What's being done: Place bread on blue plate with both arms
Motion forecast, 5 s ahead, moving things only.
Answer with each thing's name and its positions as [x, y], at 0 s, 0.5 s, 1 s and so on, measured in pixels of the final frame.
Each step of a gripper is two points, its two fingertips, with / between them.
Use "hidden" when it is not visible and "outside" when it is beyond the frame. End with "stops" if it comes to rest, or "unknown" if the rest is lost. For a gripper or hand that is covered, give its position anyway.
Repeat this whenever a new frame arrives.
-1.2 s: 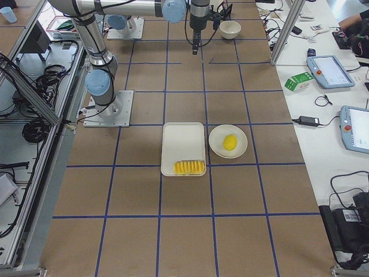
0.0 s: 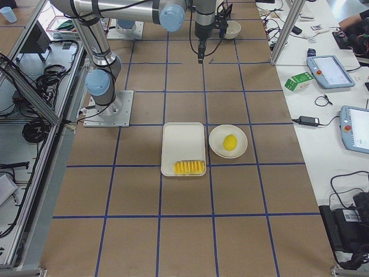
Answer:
yellow ridged bread: [189, 167] [189, 167] [189, 167] [189, 167] [189, 167] [189, 167] [189, 167] [191, 165] [194, 156] [201, 128] [207, 100]
blue plate: hidden hidden [193, 1] [193, 1] [193, 1] [193, 1] [193, 1] hidden hidden hidden [202, 16]
right gripper: [201, 63]/[201, 61] [201, 98]/[201, 95] [201, 132]/[201, 128] [200, 159]/[200, 154] [197, 172]/[198, 166] [194, 174]/[194, 167] [190, 176]/[191, 167] [192, 172]/[193, 165] [196, 161]/[196, 154] [202, 131]/[202, 125] [209, 100]/[209, 96]

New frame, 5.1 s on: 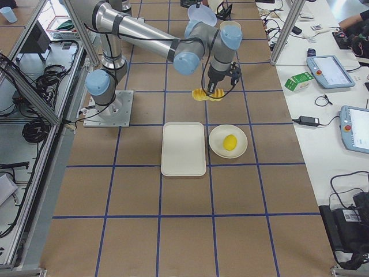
yellow ridged bread: [208, 95] [210, 73] [209, 61] [207, 54] [205, 50] [202, 53] [198, 56] [197, 58] stops
blue plate: [202, 16] [199, 40] [198, 52] [197, 56] [197, 60] stops
right gripper: [210, 95]/[210, 91] [210, 73]/[210, 69] [209, 61]/[209, 58] [207, 55]/[207, 52] [205, 50]/[205, 47] [202, 54]/[202, 50] [198, 57]/[198, 54] [197, 58]/[197, 54] [198, 58]/[198, 53] [200, 58]/[200, 53] [203, 57]/[204, 53]
left gripper: [198, 7]/[198, 9] [197, 31]/[197, 33] outside outside outside outside outside outside outside outside outside

